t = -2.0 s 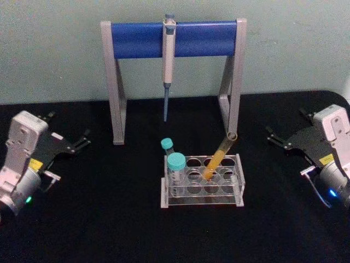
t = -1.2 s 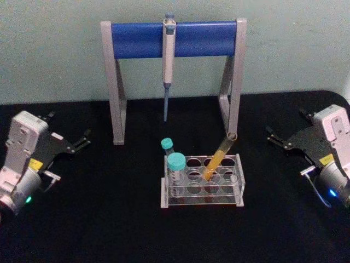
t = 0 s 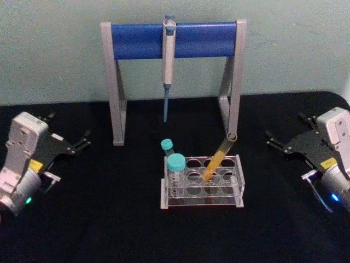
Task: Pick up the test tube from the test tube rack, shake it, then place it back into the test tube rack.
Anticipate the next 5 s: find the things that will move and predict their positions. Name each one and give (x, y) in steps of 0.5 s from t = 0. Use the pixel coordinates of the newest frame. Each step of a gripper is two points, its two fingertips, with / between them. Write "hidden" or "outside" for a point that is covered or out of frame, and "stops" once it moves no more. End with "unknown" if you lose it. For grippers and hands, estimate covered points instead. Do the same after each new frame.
robot's right gripper: (271, 137)/(302, 119) (264, 151)/(293, 132) (258, 170)/(283, 148) (246, 174)/(270, 151) (226, 172)/(249, 148) (212, 166)/(234, 143) (207, 165)/(229, 142) (206, 165)/(228, 142) (208, 161)/(224, 145) (215, 156)/(220, 150) (215, 156)/(220, 150)

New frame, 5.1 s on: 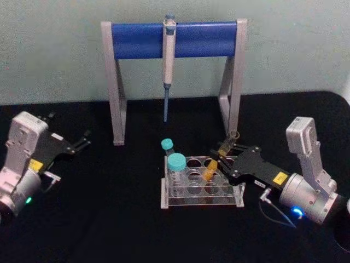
glass test tube with orange liquid: (221, 156) (221, 154) (221, 152) (224, 145) (226, 139) (226, 135) (217, 135) (219, 120) (222, 123) (224, 133) (228, 123)
robot's right gripper: (215, 156)/(220, 150) (214, 156)/(219, 150) (216, 150)/(221, 144) (218, 143)/(223, 137) (221, 137)/(226, 130) (221, 136)/(227, 130) (212, 138)/(217, 131) (212, 119)/(217, 113) (237, 115)/(243, 110) (224, 135)/(230, 129) (203, 121)/(209, 115)

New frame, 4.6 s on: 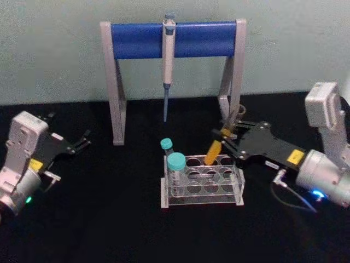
glass test tube with orange liquid: (225, 135) (229, 120) (234, 113) (234, 131) (215, 126) (226, 115) (241, 118) (239, 122) (239, 126) (241, 131) (242, 136)
robot's right gripper: (218, 136)/(223, 129) (205, 115)/(210, 109) (234, 112)/(240, 106) (226, 133)/(232, 127) (204, 123)/(209, 117) (224, 108)/(230, 103) (233, 122)/(239, 116) (232, 123)/(238, 117) (235, 124)/(241, 118) (239, 129)/(245, 124) (237, 137)/(243, 131)

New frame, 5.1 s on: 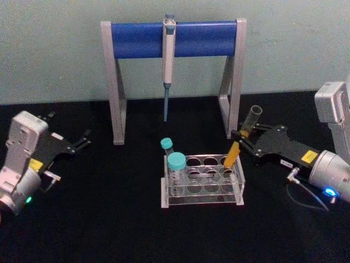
glass test tube with orange liquid: (242, 137) (240, 140) (239, 142) (237, 144) (235, 147) (234, 150) (234, 149) (235, 152) stops
robot's right gripper: (237, 137)/(243, 132) (235, 139)/(240, 134) (233, 142)/(238, 136) (231, 142)/(237, 137) (229, 145)/(235, 140) (228, 147)/(233, 143) (228, 149)/(233, 144) (225, 151)/(235, 142) (220, 156)/(241, 137) (222, 158)/(244, 137) (233, 158)/(257, 137)

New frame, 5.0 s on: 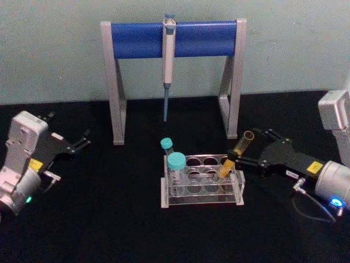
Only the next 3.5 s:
robot's right gripper: (233, 158)/(257, 137) (242, 149)/(267, 126) (253, 126)/(282, 105) (262, 112)/(295, 98) (267, 113)/(299, 102) (262, 125)/(293, 114) (254, 134)/(284, 122) (254, 134)/(284, 122)

